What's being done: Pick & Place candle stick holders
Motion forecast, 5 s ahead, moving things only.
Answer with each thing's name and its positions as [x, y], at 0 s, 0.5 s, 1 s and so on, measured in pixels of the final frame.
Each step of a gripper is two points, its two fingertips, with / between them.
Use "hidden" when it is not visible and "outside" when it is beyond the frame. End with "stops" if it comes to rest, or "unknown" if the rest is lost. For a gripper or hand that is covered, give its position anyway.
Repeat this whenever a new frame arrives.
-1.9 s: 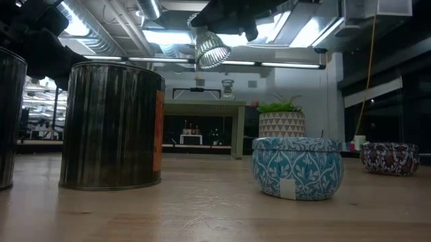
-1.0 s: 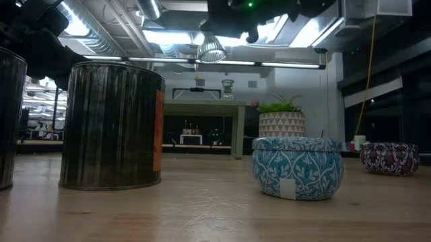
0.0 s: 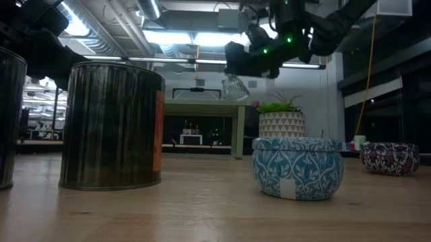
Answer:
robot's right gripper: [226, 66]/[232, 68] [226, 69]/[233, 71] [222, 73]/[228, 75] [221, 71]/[231, 75] [225, 54]/[234, 59] [229, 81]/[230, 82] [232, 87]/[233, 87] [233, 86]/[234, 87] [228, 83]/[229, 83] [227, 87]/[228, 87] [230, 87]/[231, 88]

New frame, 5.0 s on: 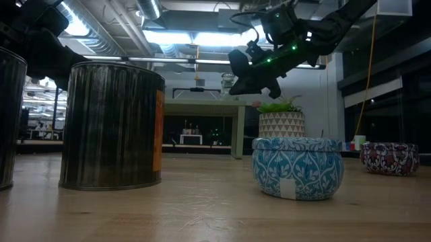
robot's right gripper: [230, 87]/[231, 88] [230, 88]/[231, 88] [218, 75]/[219, 76] [226, 82]/[226, 83] [226, 51]/[226, 53] [240, 56]/[239, 73] [299, 34]/[288, 70] outside/[372, 35] outside outside outside

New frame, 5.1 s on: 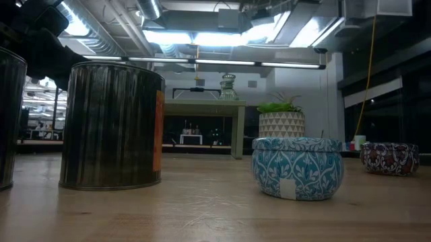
clear ribbed glass candlestick holder: hidden hidden hidden hidden hidden [419, 138] [375, 135] [303, 129] [281, 129] [268, 128] [258, 115]
robot's right gripper: outside outside outside outside outside outside [360, 95]/[359, 98] [316, 99]/[315, 101] [292, 103]/[291, 104] [286, 102]/[286, 104] [276, 90]/[276, 92]

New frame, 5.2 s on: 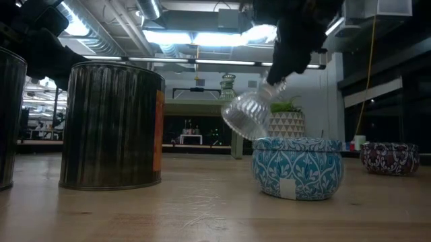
clear ribbed glass candlestick holder: [253, 106] [237, 83] [228, 69] [231, 75] [236, 83] [240, 85] [274, 105] [330, 136] [369, 148] [380, 149] [380, 149]
maroon patterned candle tin: [390, 159] [390, 159] [390, 159] [390, 159] [390, 159] [390, 159] [393, 159] [399, 159] [414, 160] [424, 160] [424, 160]
robot's right gripper: [271, 75]/[270, 77] [251, 53]/[250, 55] [237, 42]/[237, 42] [241, 58]/[241, 57] [243, 64]/[243, 63] [240, 62]/[240, 61] [236, 60]/[237, 59] [236, 60]/[237, 61] [295, 48]/[296, 53] [375, 62]/[370, 72] [381, 110]/[373, 115]

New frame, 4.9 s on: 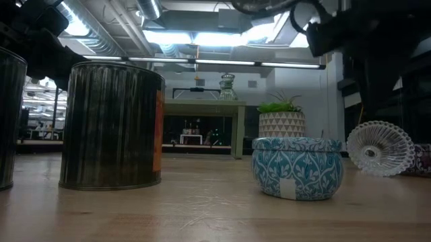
clear ribbed glass candlestick holder: [380, 149] [380, 149] [374, 145] [354, 145] [335, 145] [315, 145] [371, 148] [400, 152] [408, 155] stops
robot's right gripper: [378, 99]/[370, 106] [377, 128]/[372, 127] [371, 128]/[368, 126] [361, 108]/[361, 108] [340, 85]/[340, 85] [292, 100]/[293, 101] [325, 122]/[325, 124] [380, 129]/[378, 132] [382, 120]/[362, 138] [401, 149]/[375, 160] [389, 169]/[381, 171]

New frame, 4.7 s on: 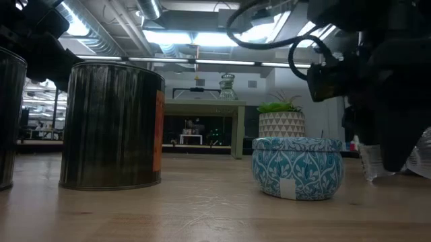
clear ribbed glass candlestick holder: [408, 155] [404, 151] [402, 148] [314, 102] [253, 78] [242, 57] [240, 46] [240, 39] [230, 49] [221, 71] [233, 77]
robot's right gripper: [393, 161]/[375, 167] [386, 170]/[383, 171] [372, 160]/[370, 162] [276, 95]/[279, 101] [229, 67]/[234, 70] [214, 39]/[219, 43] [223, 27]/[227, 33] [223, 16]/[227, 23] [213, 21]/[219, 26] [203, 49]/[210, 53] [226, 57]/[232, 62]

